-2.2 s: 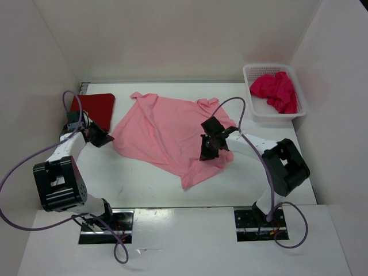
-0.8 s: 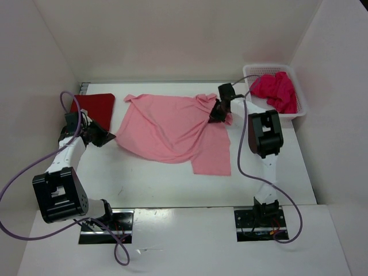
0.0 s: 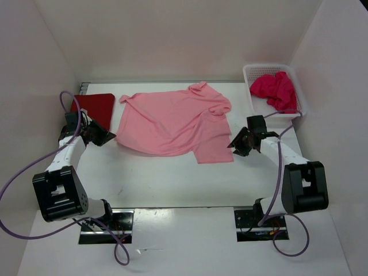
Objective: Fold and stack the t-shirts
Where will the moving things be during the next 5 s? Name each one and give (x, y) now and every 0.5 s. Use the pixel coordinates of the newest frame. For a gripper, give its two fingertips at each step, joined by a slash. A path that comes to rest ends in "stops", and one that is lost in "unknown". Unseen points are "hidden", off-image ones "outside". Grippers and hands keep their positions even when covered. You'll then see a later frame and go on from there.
pink t-shirt: (176, 121) (176, 121) (176, 121) (182, 106) (190, 102) (189, 104) (180, 71) (176, 78) (180, 118) (178, 123) (178, 117)
robot's left gripper: (115, 135)/(115, 135) (118, 133)/(118, 133) (119, 135)/(119, 135) (112, 88)/(112, 88) (68, 41)/(68, 41) (109, 95)/(109, 95) (98, 53)/(98, 53) (102, 81)/(102, 81) (121, 148)/(121, 148) (112, 146)/(112, 146) (114, 127)/(114, 127)
robot's right gripper: (229, 147)/(233, 151) (232, 153)/(236, 158) (229, 159)/(229, 159) (241, 95)/(241, 95) (303, 38)/(303, 38) (227, 66)/(227, 66) (236, 33)/(236, 33) (238, 90)/(238, 90) (231, 151)/(231, 151) (236, 154)/(236, 154) (231, 118)/(231, 118)

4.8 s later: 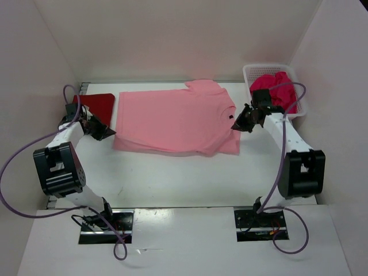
pink t-shirt: (178, 119) (178, 113) (178, 113) (178, 113) (178, 113) (178, 113) (178, 112) (177, 113) (178, 117) (180, 128) (181, 133)
robot's left gripper: (115, 132)/(115, 132) (113, 124)/(113, 124) (120, 111)/(120, 111) (116, 125)/(119, 121) (119, 140)/(121, 137) (120, 138)/(120, 138) (118, 136)/(118, 136) (118, 136)/(118, 136) (119, 139)/(119, 139) (119, 160)/(119, 160) (113, 146)/(116, 141)
robot's right gripper: (233, 128)/(233, 128) (229, 102)/(229, 102) (228, 100)/(231, 103) (234, 125)/(235, 125) (235, 132)/(238, 134) (236, 130)/(236, 130) (237, 125)/(239, 126) (232, 128)/(238, 131) (228, 134)/(228, 134) (230, 154)/(230, 154) (229, 147)/(229, 147)

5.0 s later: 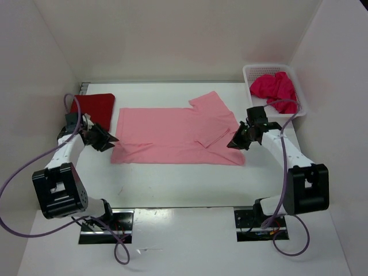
robot's left gripper: (114, 144)/(118, 140) (115, 145)/(121, 139) (119, 141)/(119, 141) (113, 140)/(113, 140) (110, 127)/(112, 126) (156, 148)/(156, 148) (154, 150)/(154, 150) (174, 149)/(174, 149) (173, 152)/(173, 152) (172, 155)/(172, 155) (165, 148)/(165, 148)
robot's right gripper: (228, 146)/(228, 146) (211, 145)/(213, 147) (207, 143)/(210, 145) (206, 143)/(209, 145) (207, 144)/(209, 145) (206, 142)/(206, 142) (199, 127)/(200, 128) (208, 140)/(211, 142) (208, 142)/(208, 142) (201, 125)/(201, 125) (204, 134)/(204, 134)

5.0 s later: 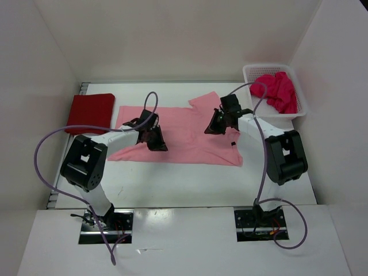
pink t-shirt: (179, 133) (179, 133) (179, 144) stops
robot's left gripper: (166, 149)/(166, 149) (152, 153)/(152, 153) (151, 171)/(151, 171) (124, 116)/(129, 111) (115, 120)/(122, 116) (114, 123)/(119, 119) (117, 122)/(117, 122) (121, 122)/(121, 122) (121, 124)/(121, 124) (122, 122)/(122, 122) (122, 117)/(122, 117)
robot's right gripper: (205, 132)/(205, 132) (195, 152)/(195, 152) (203, 168)/(203, 168) (202, 135)/(204, 136) (200, 138)/(202, 139) (199, 139)/(202, 140) (206, 111)/(211, 114) (211, 90)/(218, 93) (204, 95)/(211, 97) (208, 98)/(208, 98) (218, 96)/(218, 96)

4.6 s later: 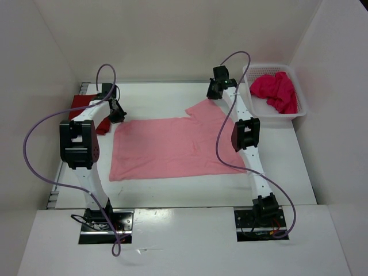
pink t-shirt: (179, 144) (178, 146) (177, 151) (178, 156) stops
robot's left gripper: (122, 121)/(122, 121) (120, 118)/(120, 118) (114, 127)/(114, 127) (110, 138)/(110, 138) (106, 143)/(108, 141) (132, 144)/(134, 142) (125, 154)/(126, 153) (122, 154)/(123, 153) (123, 161)/(123, 161) (120, 140)/(120, 140) (138, 139)/(138, 139)
robot's right gripper: (208, 98)/(208, 98) (223, 98)/(223, 98) (233, 129)/(233, 129) (241, 145)/(241, 145) (241, 152)/(243, 153) (213, 142)/(215, 143) (209, 143)/(213, 144) (209, 144)/(211, 145) (209, 150)/(209, 150) (201, 163)/(201, 163) (199, 161)/(200, 162)

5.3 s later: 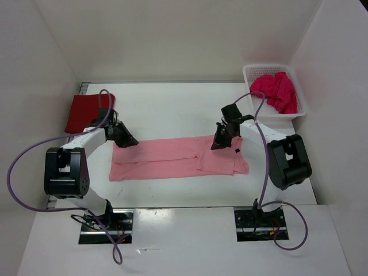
pink t-shirt: (178, 158) (178, 154) (163, 135) (163, 135) (163, 134) (166, 131) (168, 129) (168, 129) (180, 134) (188, 137) (188, 137)
robot's left gripper: (137, 143)/(137, 142) (123, 157)/(123, 157) (121, 149)/(124, 146) (141, 150)/(143, 149) (147, 151)/(147, 151) (147, 147)/(147, 147) (142, 136)/(143, 136) (131, 137)/(133, 136) (136, 143)/(139, 141) (156, 167)/(162, 166) (153, 179)/(160, 178)
robot's right gripper: (212, 148)/(212, 148) (213, 141)/(213, 141) (184, 100)/(184, 100) (190, 77)/(190, 77) (195, 138)/(195, 138) (199, 123)/(199, 123) (204, 122)/(207, 124) (173, 151)/(178, 154) (182, 150)/(182, 150) (209, 161)/(215, 165) (197, 186)/(203, 190)

